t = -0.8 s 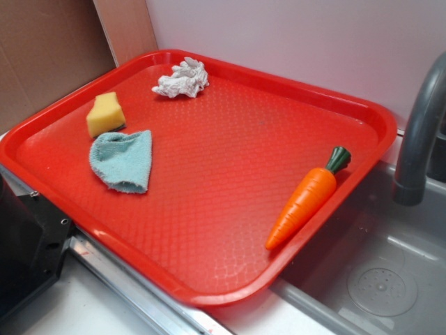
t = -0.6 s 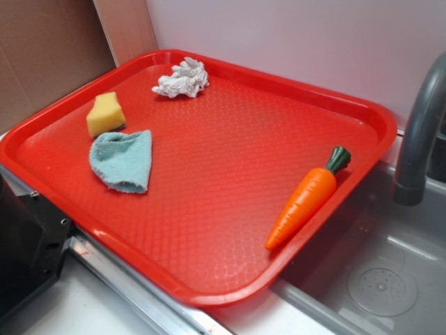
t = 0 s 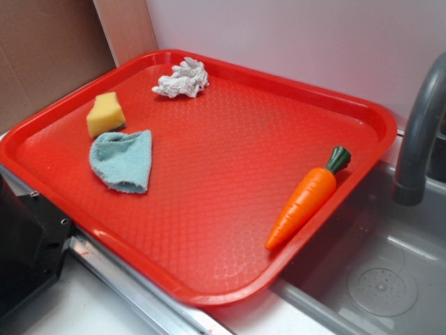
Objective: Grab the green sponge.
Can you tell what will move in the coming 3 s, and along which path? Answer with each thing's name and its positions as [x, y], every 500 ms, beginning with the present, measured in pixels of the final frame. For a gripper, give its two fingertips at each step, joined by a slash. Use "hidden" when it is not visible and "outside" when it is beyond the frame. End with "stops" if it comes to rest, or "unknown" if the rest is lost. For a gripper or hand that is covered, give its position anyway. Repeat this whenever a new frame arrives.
yellow and green sponge: [106, 115] [106, 115] [106, 115] [106, 115] [107, 115] [100, 92] [96, 79]
robot's right gripper: outside [27, 46]/[87, 32] [70, 73]/[122, 63] [89, 105]/[137, 97] [96, 123]/[135, 116] [93, 122]/[120, 119] [112, 61]/[138, 62]

